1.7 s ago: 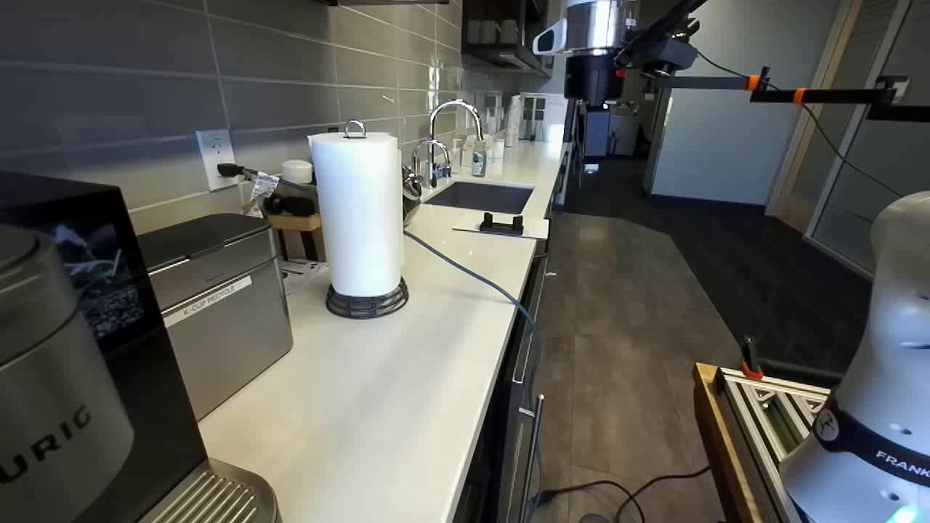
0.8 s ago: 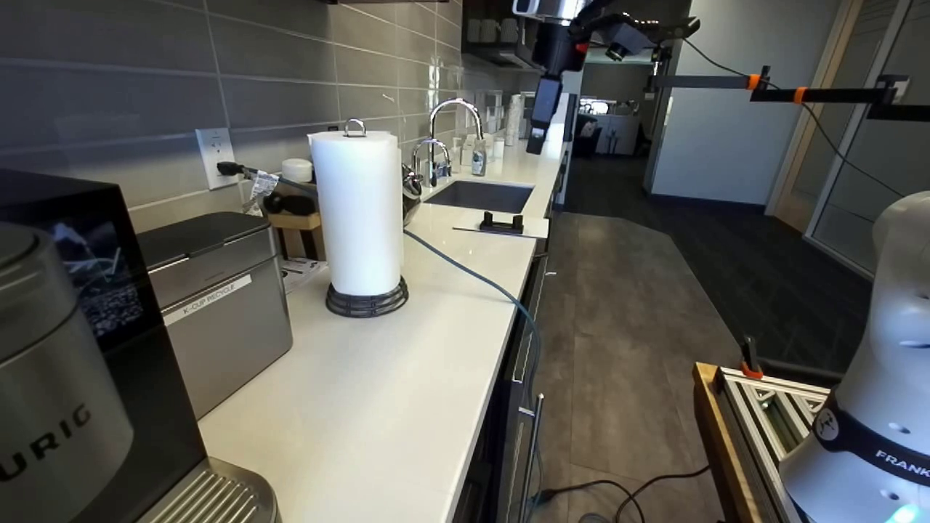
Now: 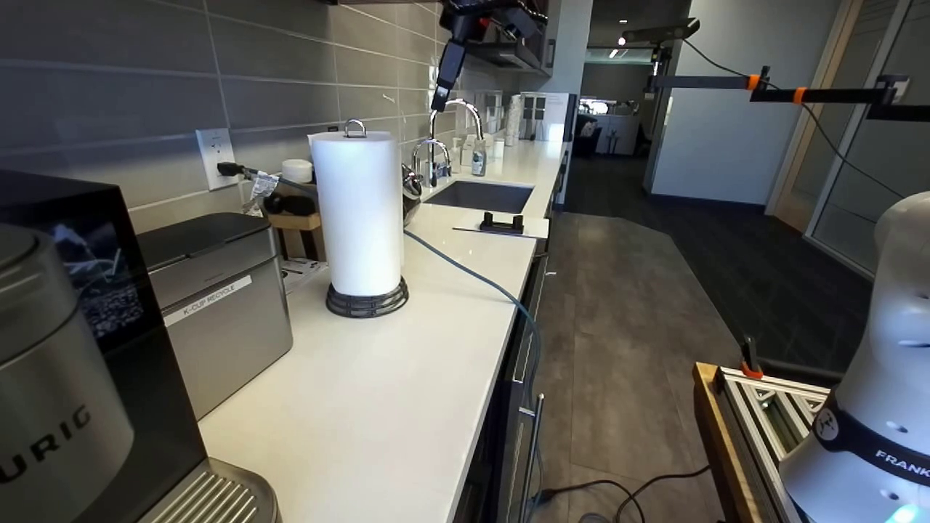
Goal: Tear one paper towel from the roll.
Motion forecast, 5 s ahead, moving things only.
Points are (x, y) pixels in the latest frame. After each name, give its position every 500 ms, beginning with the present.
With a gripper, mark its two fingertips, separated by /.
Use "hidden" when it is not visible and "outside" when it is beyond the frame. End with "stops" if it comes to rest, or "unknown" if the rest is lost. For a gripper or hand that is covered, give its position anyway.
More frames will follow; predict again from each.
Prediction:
white paper towel roll on wire holder: (360, 221) (360, 221) (360, 221) (360, 221) (360, 221) (360, 221) (360, 221) (361, 221) (369, 223) (378, 226) (385, 230)
gripper: (441, 101)/(439, 110) (431, 88)/(428, 99) (415, 97)/(413, 108) (420, 127)/(417, 137) (414, 144)/(410, 153) (399, 140)/(394, 146) (385, 149)/(383, 151) (387, 158)/(386, 158) (407, 160)/(407, 160) (427, 166)/(426, 166) (434, 175)/(434, 175)

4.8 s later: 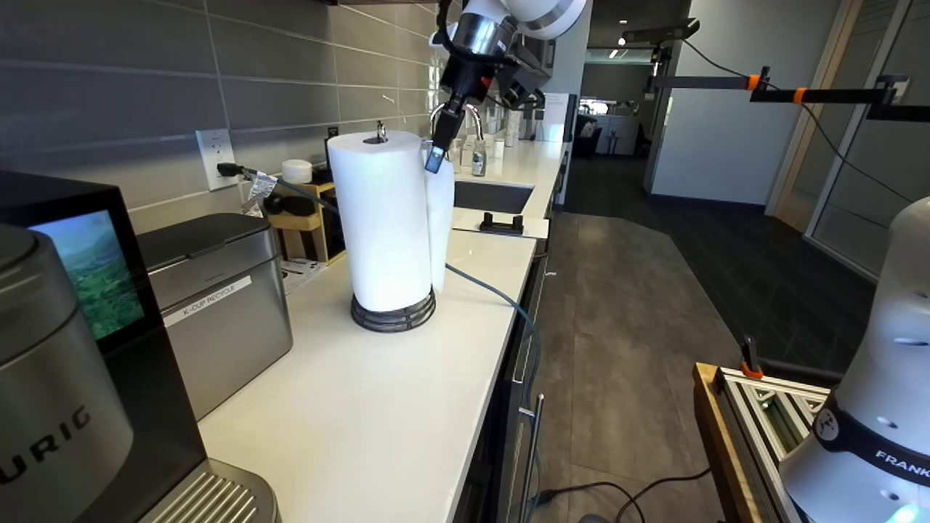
white paper towel sheet: (427, 218) (432, 223) (437, 228) (430, 214) (425, 185) (433, 179) (444, 214) (452, 251) (468, 267) (484, 269) (494, 272)
gripper: (433, 172)/(433, 172) (437, 178)/(437, 178) (439, 174)/(439, 174) (434, 153)/(434, 153) (433, 124)/(433, 124) (434, 114)/(434, 114) (452, 161)/(452, 161) (482, 211)/(482, 211) (520, 237)/(520, 237) (542, 235)/(542, 235) (550, 240)/(550, 240)

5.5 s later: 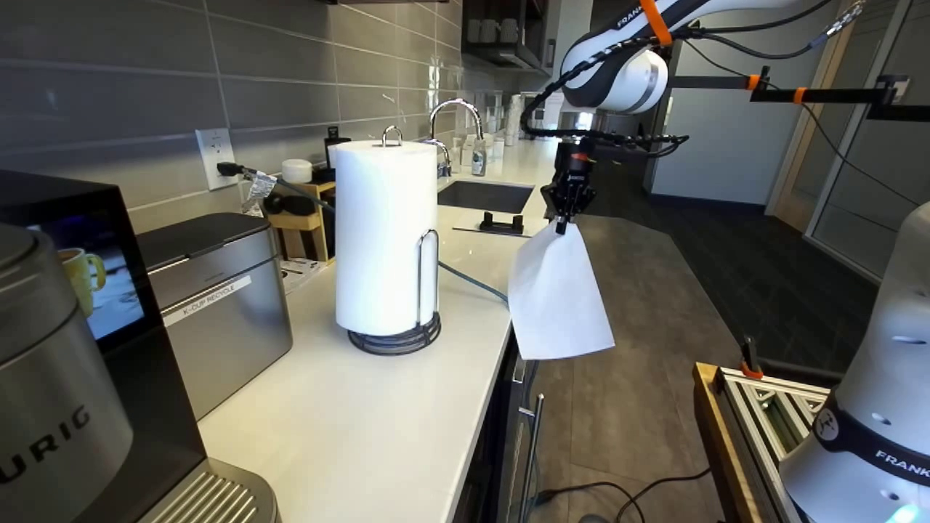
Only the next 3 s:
white paper towel sheet: (557, 296) (512, 236) (471, 191) (454, 203) (454, 232) (451, 254) (448, 259)
gripper: (563, 233)/(563, 233) (516, 186)/(515, 186) (490, 136)/(490, 136) (459, 162)/(458, 162) (456, 182)/(446, 182) (489, 176)/(464, 176) (542, 171)/(525, 178)

